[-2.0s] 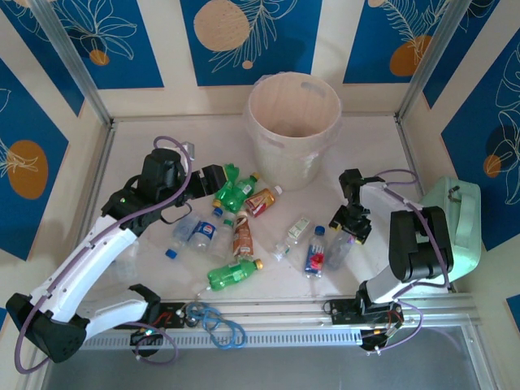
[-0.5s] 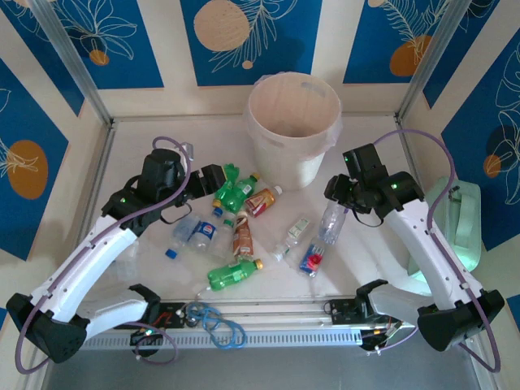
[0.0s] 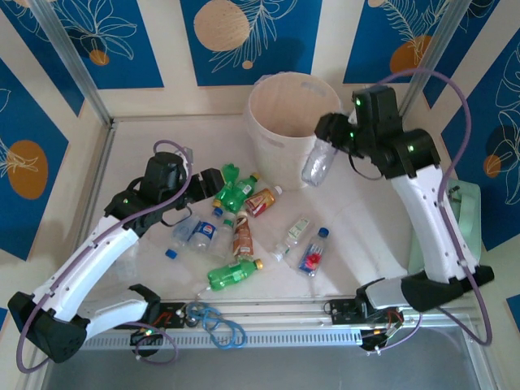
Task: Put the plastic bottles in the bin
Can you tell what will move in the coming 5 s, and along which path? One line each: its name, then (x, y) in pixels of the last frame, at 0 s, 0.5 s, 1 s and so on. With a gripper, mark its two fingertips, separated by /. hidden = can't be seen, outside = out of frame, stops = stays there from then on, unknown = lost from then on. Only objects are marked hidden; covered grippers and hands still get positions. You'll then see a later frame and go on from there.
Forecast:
clear unlabelled bottle with white cap: (324, 153) (311, 97) (302, 130) hidden hidden hidden hidden hidden hidden hidden hidden
robot's left gripper: (200, 186)/(220, 178) (182, 198)/(203, 189) (170, 214)/(193, 204) (161, 224)/(186, 213) (148, 237)/(176, 226) (153, 247)/(182, 236) (162, 240)/(190, 232) (165, 231)/(192, 225) (165, 229)/(191, 222) (169, 230)/(192, 224) (172, 227)/(189, 222)
robot's right gripper: (323, 128)/(339, 135) (313, 72)/(328, 80) (309, 80)/(330, 92) (301, 81)/(326, 93) (268, 151)/(297, 151) (273, 203)/(301, 202) (277, 205)/(304, 207) (276, 204)/(303, 206) (273, 205)/(300, 207) (269, 210)/(295, 211) (266, 212)/(289, 213)

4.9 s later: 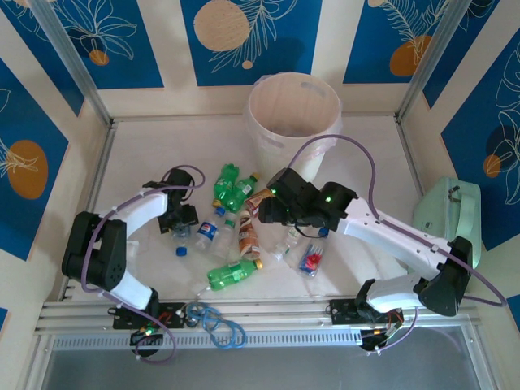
pale blue bottle with blue cap: (180, 229) (180, 225) (189, 197) (200, 176) (208, 172) (214, 173) (222, 169) (283, 102) (298, 127) hidden hidden
robot's left gripper: (171, 228)/(190, 223) (173, 225)/(188, 220) (175, 184)/(189, 175) (195, 174)/(203, 161) (204, 175)/(211, 162) (209, 175)/(215, 162) (203, 180)/(217, 159) (181, 175)/(200, 160) (181, 185)/(200, 172) (179, 191)/(199, 179) (182, 221)/(202, 212)
robot's right gripper: (267, 212)/(290, 213) (265, 212)/(287, 212) (221, 214)/(242, 209) (216, 204)/(232, 201) (215, 199)/(228, 199) (216, 201)/(225, 200) (226, 194)/(232, 194) (286, 120)/(293, 122) (300, 117)/(311, 122) (292, 113)/(308, 119) (246, 180)/(264, 176)

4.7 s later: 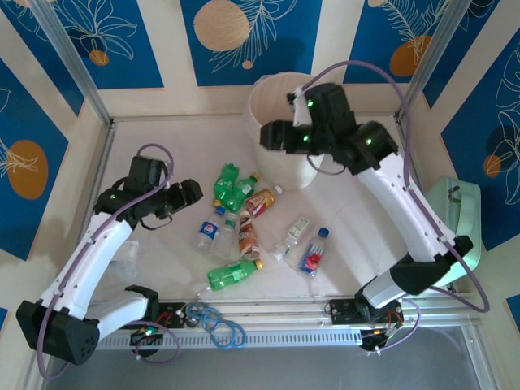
brown coffee bottle: (248, 236) (248, 236) (248, 236) (248, 236) (249, 234) (249, 235) (251, 196) (255, 148) (266, 106) (300, 101) (310, 126)
robot's left gripper: (179, 204)/(199, 194) (187, 223)/(208, 216) (184, 225)/(206, 219) (182, 221)/(204, 214) (182, 221)/(204, 213) (181, 220)/(203, 212) (181, 219)/(203, 211) (179, 212)/(200, 202) stops
robot's right gripper: (264, 136)/(282, 137) (246, 197)/(264, 193) (243, 226)/(265, 221) (246, 247)/(267, 241) (242, 245)/(263, 240) (242, 244)/(258, 241) (239, 245)/(254, 241) (233, 205)/(248, 202) (257, 112)/(272, 113) (286, 105)/(306, 110) (282, 110)/(304, 115)

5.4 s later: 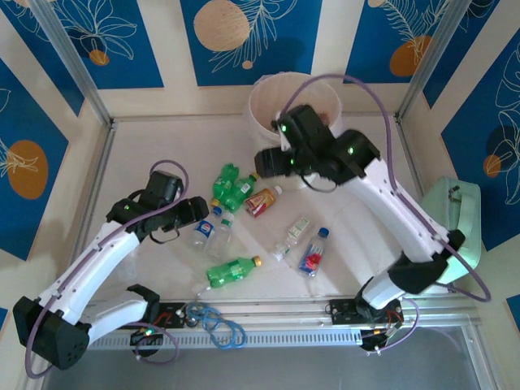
green bottle with yellow cap: (232, 271) (232, 271) (232, 272) (233, 273) (233, 274) (236, 260) (240, 247) (243, 233) (245, 228) (247, 223) (248, 221)
robot's left gripper: (182, 218)/(203, 210) (214, 235)/(236, 240) (226, 254)/(248, 272) (228, 257)/(249, 277) (234, 260)/(252, 278) (228, 266)/(243, 281) (231, 261)/(243, 273) (237, 226)/(252, 236) (241, 219)/(255, 227) (242, 218)/(256, 226) (244, 215)/(257, 223)
robot's right gripper: (264, 163)/(287, 158) (305, 210)/(327, 214) (304, 205)/(325, 212) (302, 204)/(323, 211) (301, 203)/(323, 211) (303, 203)/(323, 210) (305, 198)/(321, 204) (275, 198)/(289, 202) (253, 200)/(269, 202) (259, 191)/(275, 195) (256, 194)/(269, 196)

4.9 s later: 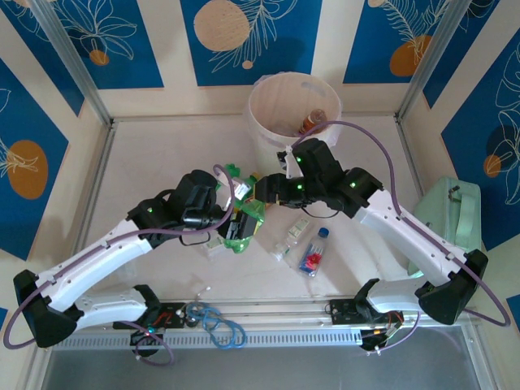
green bottle with yellow cap: (248, 222) (249, 220) (251, 217) (265, 180) (294, 132) (301, 101) (297, 101) (300, 113) (307, 132) stops
robot's left gripper: (244, 215)/(257, 224) (244, 214)/(257, 222) (238, 209)/(260, 221) (200, 181)/(230, 187) (185, 193)/(214, 190) (185, 202)/(214, 199) (186, 208)/(214, 206) (186, 210)/(214, 207) (190, 210)/(215, 206) stops
robot's right gripper: (256, 194)/(270, 196) (255, 196)/(265, 197) (258, 195)/(265, 196) (275, 158)/(282, 160) (314, 108)/(320, 112) (325, 78)/(332, 83) (320, 78)/(327, 82) (308, 72)/(326, 85) (287, 125)/(309, 129) (316, 216)/(339, 220) (324, 232)/(347, 241)

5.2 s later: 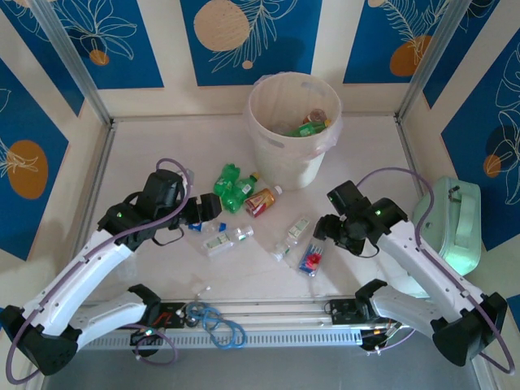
blue-capped bottle with red flower label: (314, 253) (314, 253) (314, 253) (314, 253) (312, 247) (298, 222) (267, 184) (259, 163) (260, 160) stops
robot's left gripper: (193, 209)/(217, 204) (193, 211)/(216, 205) (196, 212)/(219, 206) (199, 212)/(221, 206) (198, 211)/(221, 204) (206, 201)/(226, 193) (230, 187)/(239, 176) (246, 172)/(245, 161) (251, 168)/(246, 158) (251, 167)/(246, 158) (256, 172)/(249, 163)
robot's right gripper: (322, 235)/(345, 244) (310, 240)/(334, 247) (311, 239)/(334, 247) (309, 242)/(327, 248) (311, 240)/(325, 245) (296, 208)/(310, 213) (270, 170)/(280, 175) (262, 150)/(268, 155) (263, 144)/(268, 150) stops

